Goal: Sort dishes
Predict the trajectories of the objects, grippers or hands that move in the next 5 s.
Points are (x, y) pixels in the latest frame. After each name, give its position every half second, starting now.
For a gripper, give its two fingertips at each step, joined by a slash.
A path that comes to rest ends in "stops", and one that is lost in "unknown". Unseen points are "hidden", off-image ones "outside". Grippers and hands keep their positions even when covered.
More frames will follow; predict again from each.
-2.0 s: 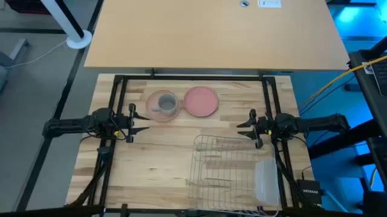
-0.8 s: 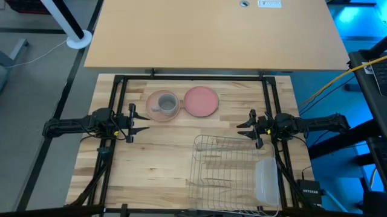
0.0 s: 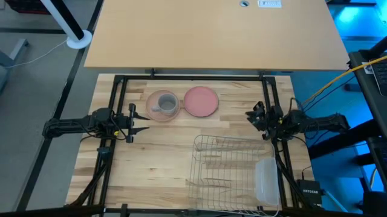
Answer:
wire dish rack: (234, 174) (234, 174) (234, 174) (234, 174) (235, 174) (235, 174) (235, 174) (235, 174) (235, 174) (237, 173) (241, 169)
robot's right gripper: (247, 116)/(245, 112) (237, 100)/(239, 97) (219, 88)/(223, 87) (211, 86)/(215, 85) (210, 86)/(214, 85) (214, 75)/(218, 76) (212, 72)/(216, 73) (212, 84)/(216, 85) (213, 93)/(216, 93) (209, 99)/(212, 97) (209, 99)/(213, 97)

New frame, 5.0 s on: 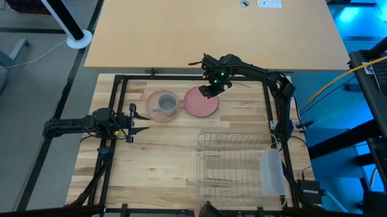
pink plate: (201, 101) (201, 101) (201, 101) (201, 101) (201, 101) (201, 101) (201, 101) (201, 101) (202, 101) (203, 99) (206, 95)
robot's right gripper: (209, 99)/(213, 97) (208, 97)/(212, 96) (198, 108)/(201, 105) (189, 112)/(192, 109) (190, 113)/(193, 111) (190, 113)/(193, 110) (190, 113)/(193, 110) (190, 115)/(193, 112) (192, 113)/(192, 113) (190, 106)/(190, 106) (196, 104)/(196, 104)

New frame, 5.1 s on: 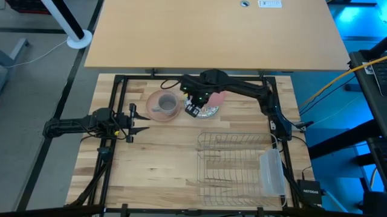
pink plate: (207, 95) (208, 110) (205, 130) (205, 137) (203, 138) (190, 137) (185, 140) (184, 143) (180, 143) stops
robot's left gripper: (150, 120)/(150, 128) (150, 120)/(150, 128) (150, 120)/(150, 128) (148, 117)/(147, 124) (142, 113)/(141, 121) (144, 112)/(142, 120) (164, 134)/(161, 141) (169, 142)/(165, 150) (168, 145)/(165, 150) stops
robot's right gripper: (197, 105)/(197, 105) (202, 124)/(202, 124) (204, 140)/(204, 140) (207, 151)/(207, 151) (207, 149)/(207, 149) (195, 147)/(195, 147) (192, 150)/(192, 150) (193, 154)/(193, 154) (189, 153)/(189, 153) (186, 150)/(186, 150) (181, 151)/(179, 146)

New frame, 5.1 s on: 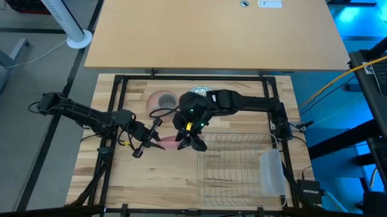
pink plate: (177, 142) (179, 140) (182, 143) (191, 150) (196, 153) (197, 156) (199, 159) stops
robot's left gripper: (166, 148)/(166, 148) (166, 145)/(166, 146) (164, 136)/(164, 137) (185, 152)/(185, 152) (190, 151)/(190, 151) (193, 154)/(194, 154) (201, 156)/(201, 156) stops
robot's right gripper: (178, 150)/(176, 144) (176, 135)/(172, 128) (195, 97)/(195, 89) (208, 97)/(209, 90) (220, 101)/(219, 94) (220, 95)/(219, 88) (221, 88)/(222, 82) (221, 101)/(221, 95) (248, 110)/(247, 104) (235, 146)/(234, 140) (216, 158)/(215, 153)

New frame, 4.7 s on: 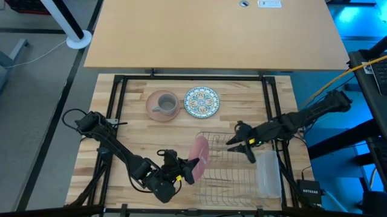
pink plate: (198, 159) (199, 160) (199, 160) (200, 162) (201, 164) (202, 166) stops
robot's left gripper: (198, 158)/(199, 158) (199, 159)/(200, 159) (200, 161)/(200, 161) (201, 163)/(201, 163) (202, 163)/(203, 163) (204, 168)/(205, 169) (204, 167)/(208, 170) (205, 169)/(209, 171) (203, 168)/(207, 171) (203, 165)/(207, 169) (202, 164)/(206, 168)
robot's right gripper: (227, 151)/(226, 145) (213, 161)/(212, 156) (208, 162)/(207, 156) (209, 166)/(208, 160) (211, 163)/(210, 157) (211, 161)/(210, 156) (211, 161)/(211, 156) (219, 160)/(219, 154) (207, 147)/(207, 140) (198, 148)/(197, 141) (197, 151)/(195, 144)

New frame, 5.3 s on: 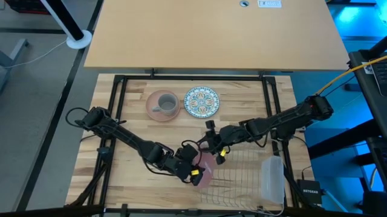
robot's left gripper: (201, 164)/(204, 169) (200, 163)/(204, 166) (203, 150)/(207, 153) (202, 149)/(206, 153) (203, 148)/(207, 151) (203, 147)/(207, 151) (203, 148)/(207, 151) (202, 149)/(206, 153) (201, 154)/(204, 158) (197, 154)/(201, 158) (195, 154)/(198, 158)
robot's right gripper: (199, 150)/(198, 144) (199, 148)/(198, 142) (203, 143)/(202, 137) (209, 143)/(207, 137) (217, 144)/(216, 138) (215, 151)/(214, 145) (213, 153)/(213, 147) (211, 155)/(211, 149) stops

